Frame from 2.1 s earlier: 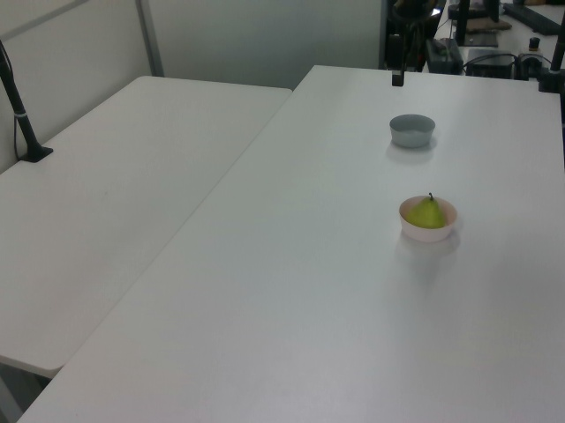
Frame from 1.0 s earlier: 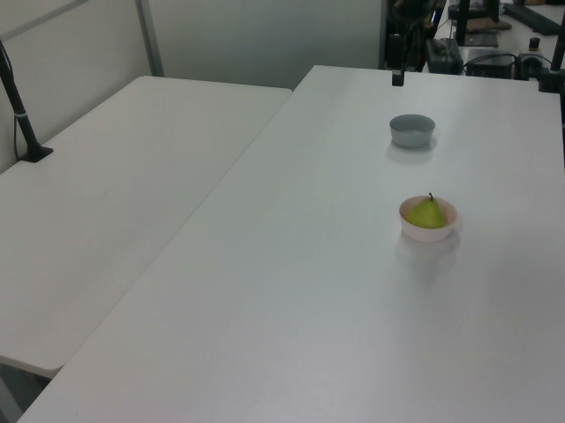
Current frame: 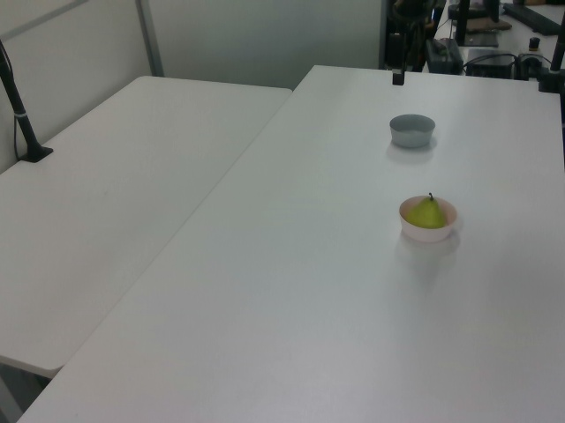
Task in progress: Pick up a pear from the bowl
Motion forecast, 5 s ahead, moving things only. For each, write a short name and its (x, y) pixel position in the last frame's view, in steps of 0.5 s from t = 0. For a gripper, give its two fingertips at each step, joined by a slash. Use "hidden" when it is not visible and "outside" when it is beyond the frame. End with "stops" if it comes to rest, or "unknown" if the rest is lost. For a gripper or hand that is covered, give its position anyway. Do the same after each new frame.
gripper: (412, 67)/(399, 85) (412, 67)/(399, 85) (412, 66)/(399, 85) (430, 75)/(418, 94) (428, 132)/(429, 155) (428, 174)/(435, 198) (424, 190)/(433, 216) (422, 199)/(431, 224) (423, 203)/(430, 222) (422, 202)/(428, 218) (422, 202)/(428, 218)

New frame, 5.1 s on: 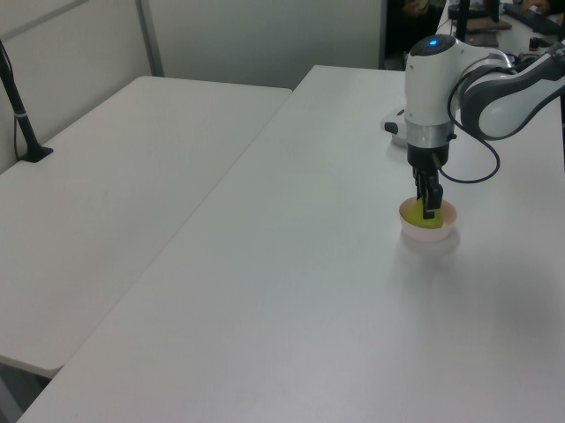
green pear: (425, 215) (425, 212) (417, 190) (402, 162) (376, 148) (357, 156) (350, 162) stops
gripper: (422, 202)/(428, 218) (424, 196)/(429, 211) (421, 175)/(426, 190) (402, 144)/(404, 157) (379, 132)/(376, 144) (360, 142)/(356, 154) (353, 147)/(348, 159) (354, 148)/(349, 160) (355, 143)/(347, 162) (359, 114)/(348, 136) (390, 77)/(372, 96)

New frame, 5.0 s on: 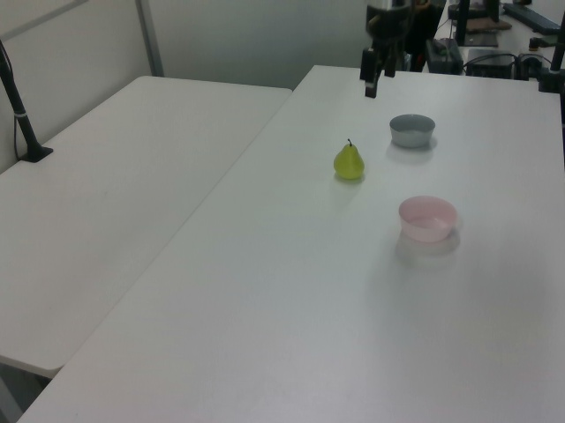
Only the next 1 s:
gripper: (389, 78)/(372, 97) (406, 77)/(389, 96) (409, 74)/(393, 93)

